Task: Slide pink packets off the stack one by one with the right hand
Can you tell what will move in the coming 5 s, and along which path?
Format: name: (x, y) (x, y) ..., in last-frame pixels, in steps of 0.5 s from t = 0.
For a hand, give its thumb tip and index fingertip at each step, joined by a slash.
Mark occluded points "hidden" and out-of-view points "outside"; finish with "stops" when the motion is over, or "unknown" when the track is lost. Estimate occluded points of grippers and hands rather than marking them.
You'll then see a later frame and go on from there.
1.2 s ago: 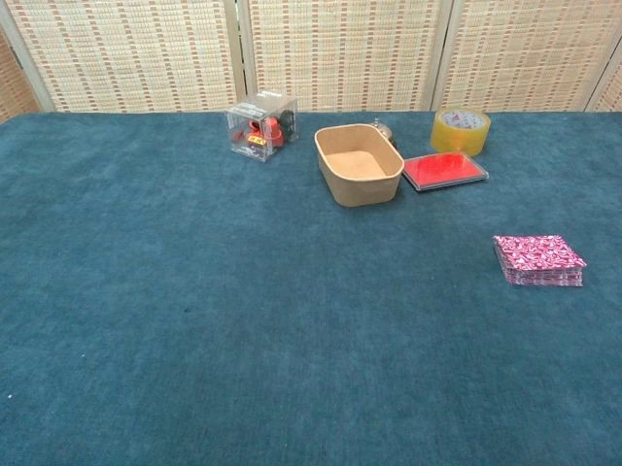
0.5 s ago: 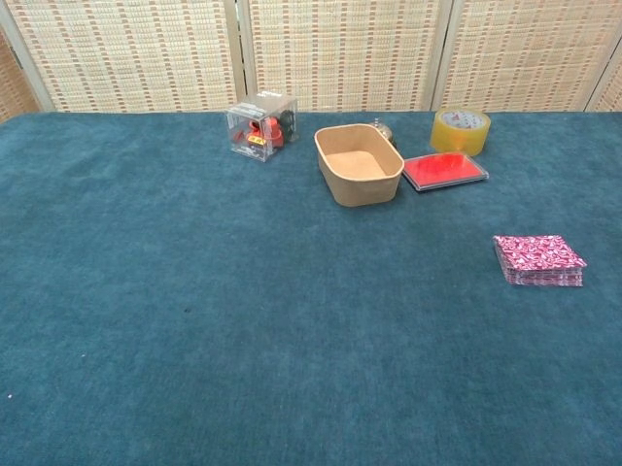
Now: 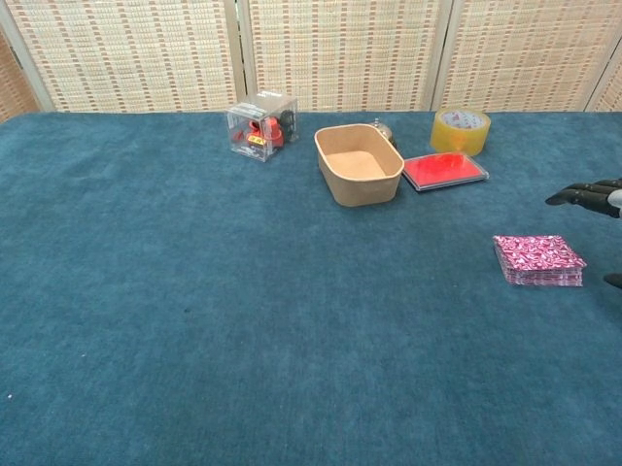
pink patterned packet: (539, 253) (539, 253) (539, 253) (539, 253) (538, 252) (534, 244) (505, 241) (467, 284) (458, 297) stops
right robot hand: (605, 279)/(546, 202) (571, 284)/(520, 217) (556, 280)/(511, 230) (544, 273)/(509, 236) (539, 271)/(509, 235) (535, 264)/(506, 226) (508, 265)/(476, 223) (474, 307)/(436, 264) (505, 298)/(458, 244) (551, 274)/(495, 205) (560, 282)/(509, 223)

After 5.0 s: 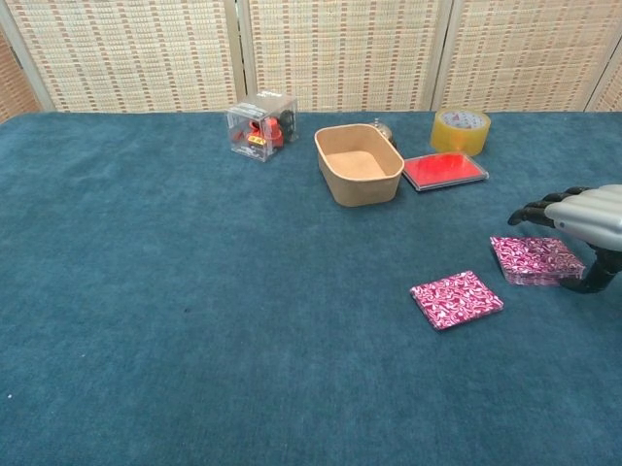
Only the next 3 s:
pink patterned packet: (537, 259) (537, 260) (536, 259) (535, 256) (534, 240) (576, 329) (585, 374)
right robot hand: (560, 282)/(509, 223) (547, 282)/(510, 241) (545, 280)/(510, 240) (541, 278)/(508, 236) (540, 262)/(504, 218) (598, 350)/(539, 300) (615, 389)/(541, 335)

